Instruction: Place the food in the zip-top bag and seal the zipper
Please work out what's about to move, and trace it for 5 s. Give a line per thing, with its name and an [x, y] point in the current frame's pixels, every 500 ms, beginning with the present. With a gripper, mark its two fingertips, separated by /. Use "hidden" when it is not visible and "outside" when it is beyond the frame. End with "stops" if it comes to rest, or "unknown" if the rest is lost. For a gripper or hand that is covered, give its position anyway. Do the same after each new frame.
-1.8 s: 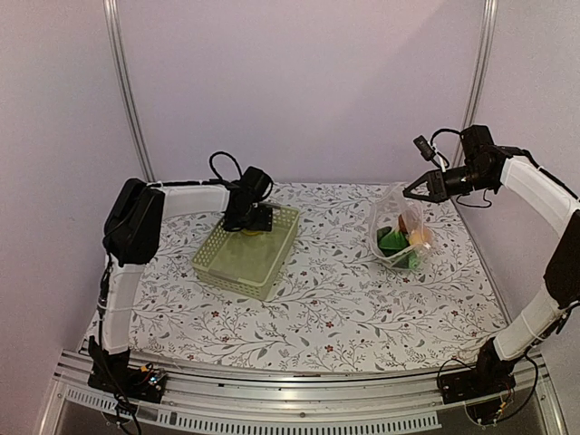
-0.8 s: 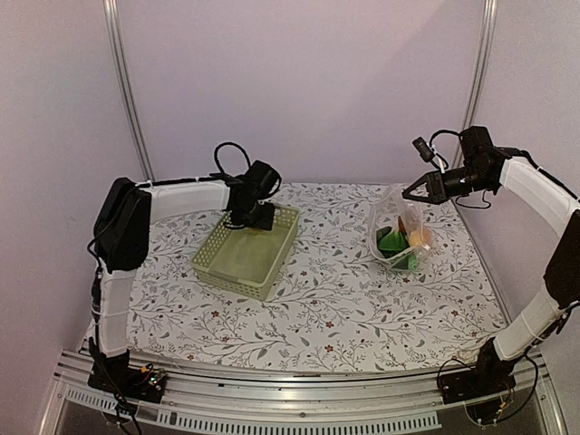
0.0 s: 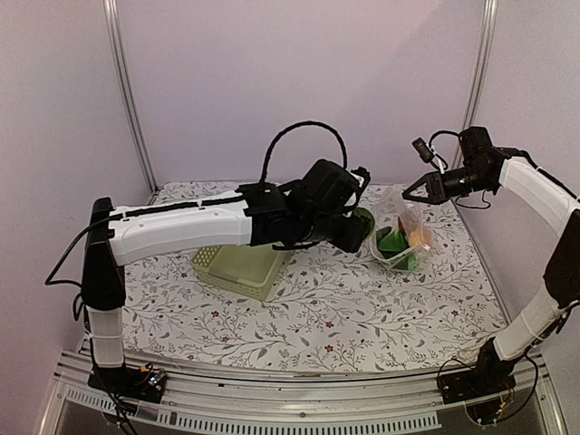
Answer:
yellow-green toy fruit: [361, 222] [396, 219] [392, 222] [391, 242] [396, 245] [395, 245] hidden hidden [396, 254] hidden [322, 261]
clear zip-top bag with toy vegetables: [401, 232] [401, 232] [401, 232] [401, 229] [402, 229] [401, 235] [400, 240] [398, 243] [394, 235] [377, 240] [367, 243]
robot's left gripper: [344, 221]/[367, 232] [381, 216]/[402, 228] [376, 218]/[397, 226] [371, 212]/[401, 220] [363, 200]/[397, 229] [370, 232]/[381, 266] [376, 257]/[379, 284] [371, 267]/[372, 280] [373, 266]/[373, 266] [380, 227]/[380, 227] [373, 238]/[373, 238]
robot's right gripper: [404, 196]/[404, 196] [404, 196]/[404, 196] [404, 195]/[404, 195] [403, 193]/[403, 193] [402, 189]/[402, 189] [402, 199]/[402, 199] [396, 209]/[396, 209] [393, 212]/[393, 212] [394, 201]/[394, 201] [391, 179]/[392, 179] [395, 188]/[397, 188]

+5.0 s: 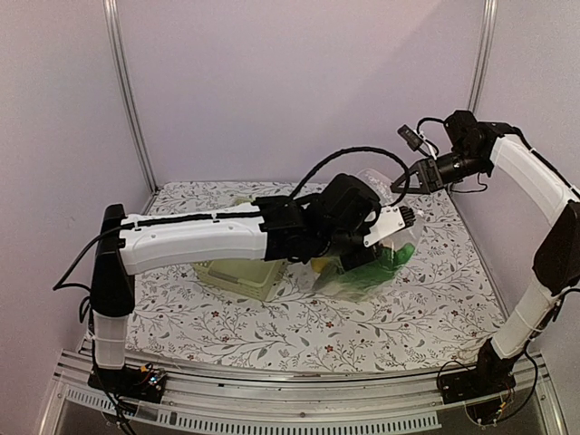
yellow-green toy fruit: [323, 261] [319, 262] [318, 262] [317, 261] [316, 261] [315, 261] [320, 264] [331, 271] [343, 279] [346, 277] [348, 278]
clear zip-top bag with toy vegetables: [368, 243] [361, 243] [357, 243] [356, 242] [355, 242] [353, 241] [356, 240] [363, 240] [370, 240] stops
robot's left gripper: [373, 238]/[373, 238] [369, 227]/[369, 227] [364, 230]/[364, 230] [359, 227]/[359, 227] [359, 227]/[359, 227] [356, 224]/[356, 224] [348, 210]/[354, 220] [344, 152]/[364, 179] [380, 169]/[394, 198] [312, 209]/[328, 234] [312, 216]/[323, 235]
robot's right gripper: [393, 189]/[395, 188] [418, 208]/[417, 200] [416, 217]/[414, 208] [405, 219]/[404, 211] [401, 217]/[401, 211] [401, 214]/[400, 210] [403, 202]/[403, 202] [398, 199]/[398, 199] [404, 182]/[404, 182] [405, 190]/[405, 190] [404, 191]/[404, 191]

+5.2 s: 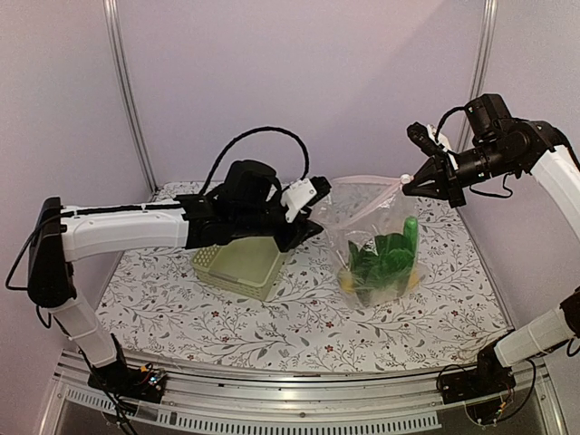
yellow-green toy fruit: [349, 279] [341, 278] [330, 275] [343, 278] [343, 278] [344, 279] [344, 279] [344, 279] [349, 275] [352, 270] [347, 269]
clear zip-top bag with toy vegetables: [372, 239] [363, 238] [356, 239] [362, 238] [362, 239] [363, 240] [363, 241] [363, 241] [369, 238] [373, 234] [369, 232]
robot's left gripper: [313, 216]/[321, 230] [308, 221]/[308, 221] [282, 217]/[289, 231] [331, 144]/[346, 167] [389, 169]/[398, 189] [399, 168]/[405, 182] [401, 181]/[404, 189] [400, 186]/[401, 188] [388, 186]/[389, 188] [349, 201]/[350, 204] [316, 212]/[317, 214]
robot's right gripper: [404, 191]/[404, 191] [402, 194]/[402, 194] [400, 189]/[400, 189] [399, 190]/[399, 190] [399, 193]/[399, 193] [399, 193]/[399, 193] [400, 195]/[400, 195] [399, 197]/[399, 197] [407, 184]/[407, 184] [412, 178]/[412, 178] [410, 177]/[410, 177]

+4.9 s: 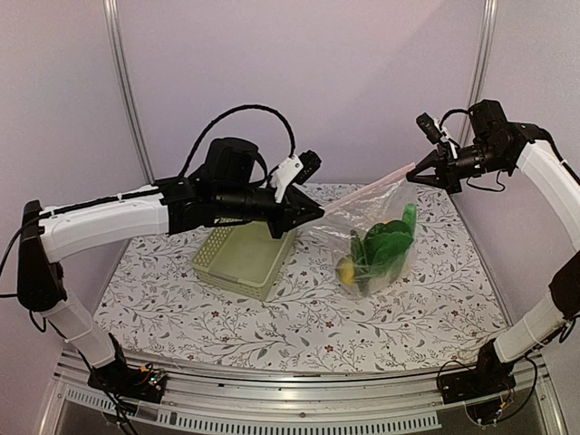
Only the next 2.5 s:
yellow-green toy fruit: [348, 270] [344, 266] [343, 255] [342, 242] [346, 249] [349, 254]
clear zip-top bag with toy vegetables: [370, 232] [367, 229] [364, 218] [364, 219] [371, 257] [375, 282]
robot's left gripper: [319, 211]/[321, 213] [307, 209]/[308, 211] [298, 204]/[299, 206] [304, 182]/[307, 186] [290, 233]/[297, 250] [222, 175]/[256, 194]
robot's right gripper: [410, 177]/[410, 177] [409, 175]/[409, 175] [405, 173]/[405, 173] [405, 170]/[405, 170] [423, 217]/[421, 198] [430, 194]/[446, 170]

